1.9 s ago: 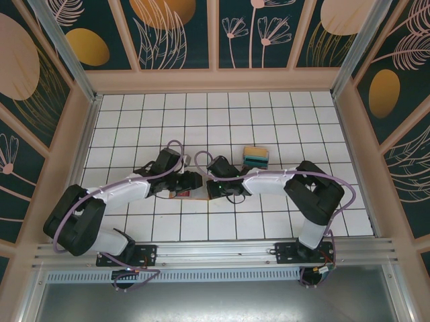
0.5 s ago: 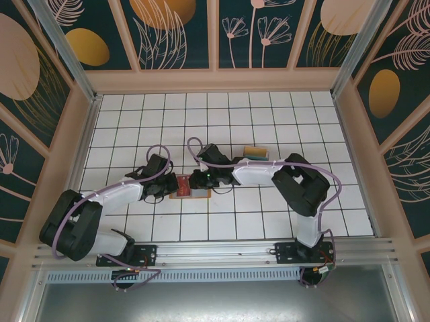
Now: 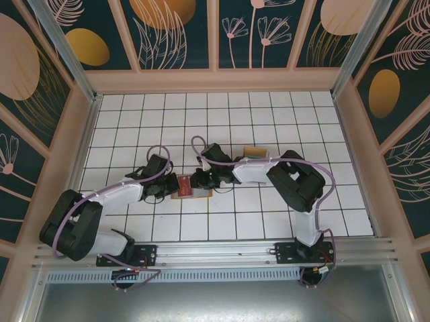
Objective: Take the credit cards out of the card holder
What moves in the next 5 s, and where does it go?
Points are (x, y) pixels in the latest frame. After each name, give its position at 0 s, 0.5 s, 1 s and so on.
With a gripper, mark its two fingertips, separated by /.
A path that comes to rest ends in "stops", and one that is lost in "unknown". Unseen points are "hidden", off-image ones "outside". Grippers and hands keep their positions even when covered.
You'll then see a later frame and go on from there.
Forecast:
red credit card: (184, 186) (185, 186) (185, 185) (186, 186) (188, 186) (187, 185) (187, 185) (187, 185) (187, 185) (190, 186) (194, 185)
right gripper: (191, 180)/(191, 187) (190, 181)/(191, 187) (191, 181)/(191, 187) (192, 181)/(193, 187) (195, 182)/(195, 187) (194, 181)/(195, 186) (193, 180)/(194, 185) (193, 180)/(194, 186) (194, 181)/(195, 186) (197, 182)/(198, 187) (201, 182)/(201, 186)

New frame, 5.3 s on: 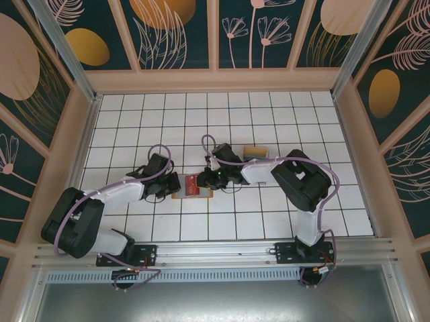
red credit card: (192, 185) (196, 186) (204, 184) (215, 175) (228, 163) (247, 173) hidden hidden hidden (252, 176) (252, 176)
left gripper: (179, 185)/(178, 190) (179, 185)/(178, 190) (179, 185)/(178, 190) (178, 183)/(177, 187) (180, 173)/(179, 178) (182, 165)/(181, 171) (182, 162)/(181, 168) (182, 162)/(181, 168) (182, 162)/(181, 168) (182, 162)/(181, 168) (184, 166)/(183, 172)
right gripper: (198, 181)/(198, 186) (203, 182)/(203, 186) (210, 181)/(211, 185) (220, 173)/(220, 177) (230, 162)/(231, 165) (246, 170)/(249, 171) (251, 177)/(255, 178) (251, 180)/(255, 180) (249, 179)/(256, 180) (247, 172)/(256, 173) (226, 159)/(233, 166)

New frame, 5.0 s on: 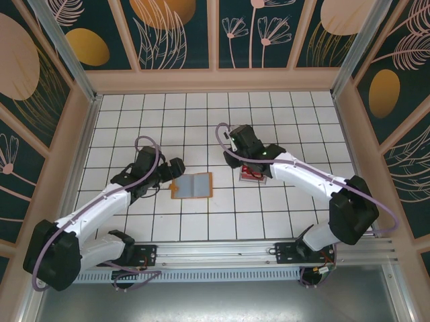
left gripper: (184, 166)/(183, 172) (185, 174)/(183, 180) (186, 178)/(184, 183) (186, 180)/(185, 185) (187, 180)/(186, 185) (193, 179)/(191, 185) (201, 178)/(200, 185) (191, 174)/(191, 180) (184, 178)/(183, 184) (185, 181)/(183, 186) (191, 180)/(190, 185)
right gripper: (226, 159)/(233, 166) (210, 178)/(212, 184) (209, 183)/(211, 188) stops

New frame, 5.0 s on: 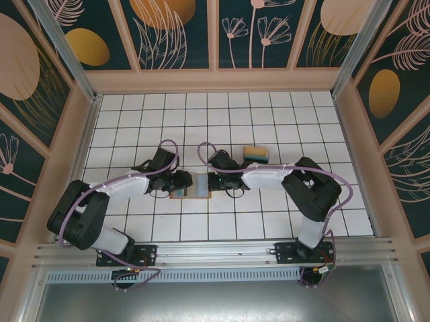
left gripper: (191, 180)/(190, 185) (198, 175)/(198, 182) (189, 175)/(188, 181) (181, 180)/(180, 185) (178, 183)/(176, 188) stops
right gripper: (209, 185)/(210, 191) (209, 185)/(210, 191) (208, 181)/(209, 187) (198, 176)/(200, 182) (191, 176)/(192, 183) (189, 180)/(189, 186) (189, 181)/(190, 187) (190, 181)/(191, 187) stops

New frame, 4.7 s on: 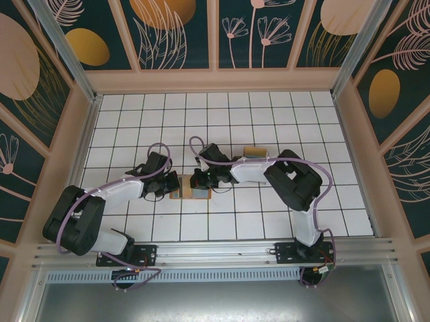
gold credit card: (186, 187) (188, 187) (192, 187) (190, 187) (206, 172) (221, 158) hidden hidden hidden hidden hidden
left gripper: (178, 184)/(177, 189) (178, 184)/(177, 189) (178, 184)/(177, 189) (178, 184)/(177, 189) (180, 178)/(179, 184) (182, 173)/(181, 179) (186, 167)/(185, 173) (189, 162)/(189, 168) stops
right gripper: (191, 182)/(191, 188) (193, 184)/(193, 188) (196, 183)/(197, 188) (195, 182)/(196, 187) (209, 170)/(210, 174) (223, 158)/(224, 162) (238, 160)/(240, 162) (251, 161)/(255, 162) (253, 159)/(257, 160) (254, 158)/(258, 158) (254, 155)/(258, 156)

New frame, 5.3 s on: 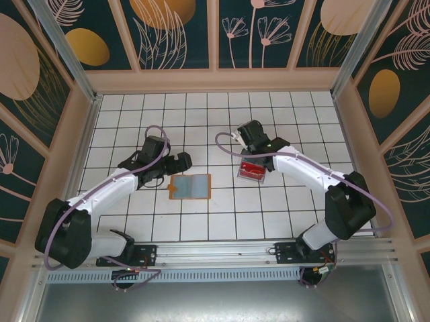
left gripper: (191, 160)/(190, 166) (191, 160)/(190, 166) (191, 160)/(190, 166) (188, 165)/(187, 171) (187, 172)/(186, 177) (186, 178)/(185, 184) (190, 177)/(189, 183) (194, 175)/(194, 182) (195, 174)/(195, 181) (188, 174)/(187, 180) (177, 180)/(175, 185)
right gripper: (254, 153)/(258, 154) (255, 152)/(259, 152) (253, 148)/(261, 150) (234, 147)/(240, 154) (220, 167)/(224, 173) (206, 188)/(208, 194) (206, 188)/(208, 194) (206, 188)/(208, 194) (206, 188)/(208, 194) (204, 186)/(205, 192) (191, 176)/(193, 182)

